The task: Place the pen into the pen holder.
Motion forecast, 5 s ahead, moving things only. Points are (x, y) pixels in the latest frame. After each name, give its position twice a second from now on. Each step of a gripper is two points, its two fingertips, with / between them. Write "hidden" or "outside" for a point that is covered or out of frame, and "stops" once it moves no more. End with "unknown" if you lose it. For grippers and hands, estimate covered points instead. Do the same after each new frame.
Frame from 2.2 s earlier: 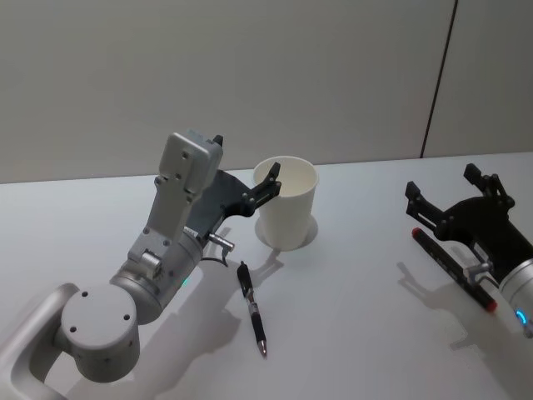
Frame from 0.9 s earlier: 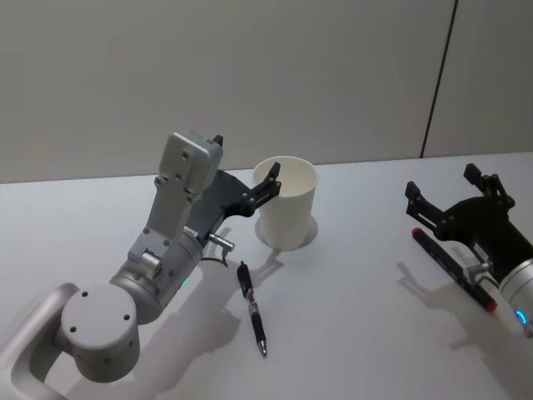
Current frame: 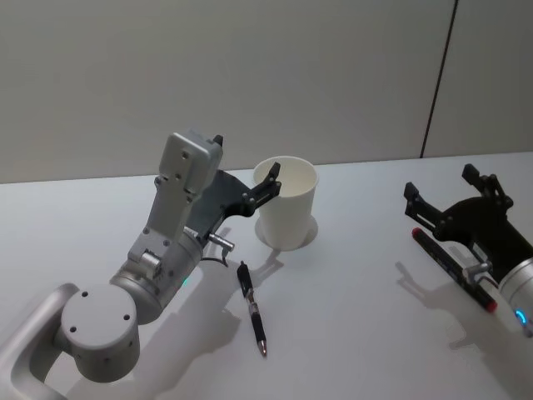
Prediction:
robot's right gripper: (408, 186)/(464, 168) (395, 203)/(444, 182) (400, 209)/(441, 189) (415, 209)/(454, 191) (418, 224)/(458, 206) (415, 235)/(455, 216) (405, 246)/(444, 227) (402, 252)/(439, 234) (405, 252)/(435, 237) (405, 252)/(432, 239) (407, 252)/(429, 240)

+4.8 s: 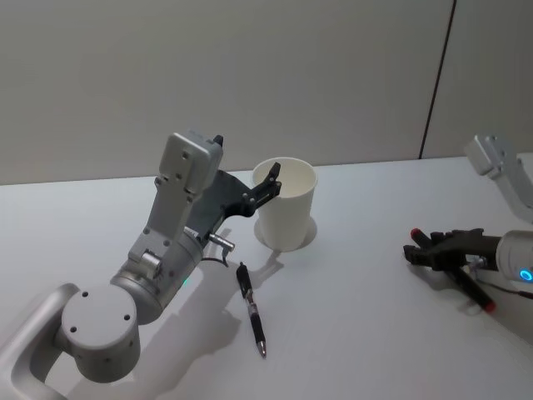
black marker with red ends: (454, 270) (454, 270) (453, 270) (452, 271) (451, 271) (451, 272) (442, 246) (431, 214) (416, 175) (382, 110) (336, 66)
robot's right gripper: (407, 252)/(430, 240) (409, 251)/(428, 241) (411, 250)/(427, 242) (413, 250)/(425, 243) (415, 249)/(424, 244) (416, 249)/(424, 244) (413, 242)/(421, 237) (404, 202)/(413, 197) (389, 142)/(398, 138) (363, 70)/(372, 66) (312, 17)/(322, 13)

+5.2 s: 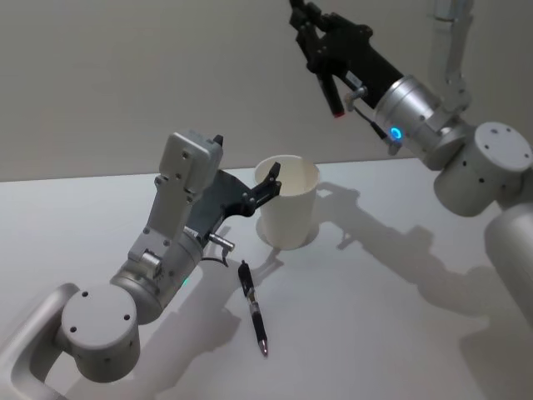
black marker with red ends: (315, 54) (312, 77) (301, 93) (289, 100) (284, 117) (272, 152) (268, 178) (266, 193) stops
white paper cup: (286, 202) (286, 202) (286, 202) (286, 202) (286, 202) (286, 202) (281, 198) (277, 196) stops
robot's right gripper: (295, 12)/(304, 8) (290, 35)/(299, 32) (281, 57)/(289, 54) (267, 61)/(275, 58) (265, 70)/(274, 67) (254, 77)/(267, 72) (243, 82)/(272, 70) (238, 86)/(277, 69) (261, 81)/(301, 63) (332, 92)/(375, 76) (352, 104)/(396, 88)

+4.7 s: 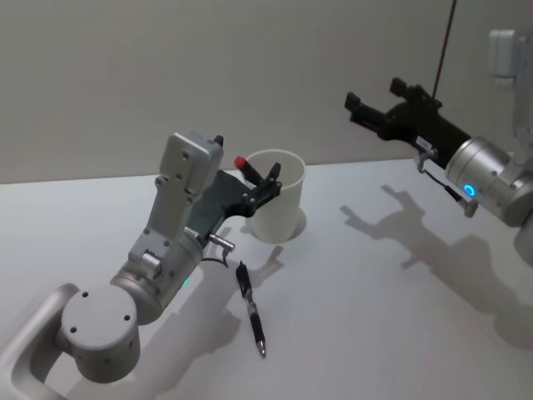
robot's left gripper: (221, 140)/(274, 168) (221, 140)/(274, 168) (221, 140)/(274, 168) (220, 141)/(273, 168) (206, 151)/(260, 176) (202, 198)/(255, 215) (220, 254)/(273, 270) (224, 272)/(276, 290) (227, 274)/(278, 297) (229, 280)/(278, 305) (230, 283)/(275, 305)
robot's right gripper: (348, 96)/(392, 81) (358, 114)/(403, 98) (375, 141)/(424, 125) (394, 166)/(446, 148) (409, 184)/(465, 166) stops

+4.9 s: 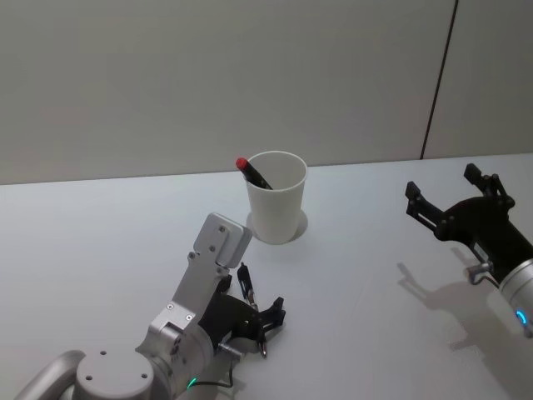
black retractable pen: (252, 309) (252, 309) (250, 307) (247, 305) (241, 289) (223, 252) (187, 194) (177, 124) (220, 77) (271, 98) (322, 120)
robot's left gripper: (229, 282)/(277, 306) (238, 287)/(266, 301) (246, 294)/(253, 298) (246, 294)/(253, 298) (243, 284)/(250, 288) (227, 248)/(235, 251) (185, 193)/(194, 194) (173, 121)/(183, 122) (217, 73)/(226, 74) (286, 89)/(294, 91) (320, 117)/(328, 121)
robot's right gripper: (410, 185)/(466, 167) (410, 185)/(466, 167) (410, 185)/(466, 167) (410, 185)/(466, 167) (410, 185)/(466, 167) (410, 185)/(466, 167) (410, 185)/(466, 167) (410, 185)/(466, 167) (410, 185)/(466, 167) (410, 185)/(466, 167) (398, 171)/(454, 156)

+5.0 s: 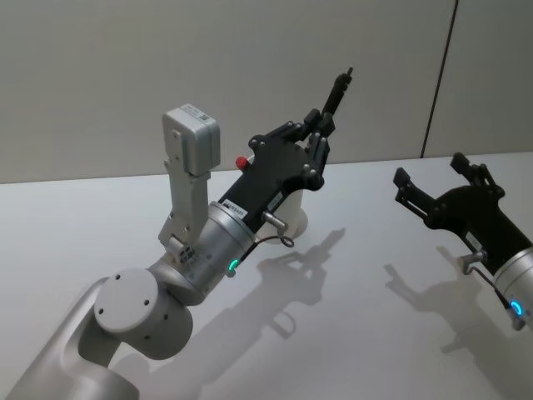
black retractable pen: (322, 120) (329, 125) (335, 130) stops
robot's left gripper: (320, 117)/(328, 121) (330, 126)/(338, 130) (333, 129)/(341, 133) stops
robot's right gripper: (398, 171)/(454, 156) (384, 148)/(434, 138) (378, 120)/(418, 117) (392, 115)/(434, 115) (395, 116)/(440, 120) (395, 93)/(432, 106) (386, 78)/(412, 100) (359, 88)/(383, 111) (337, 91)/(362, 114) (326, 91)/(351, 113) (324, 94)/(344, 111)

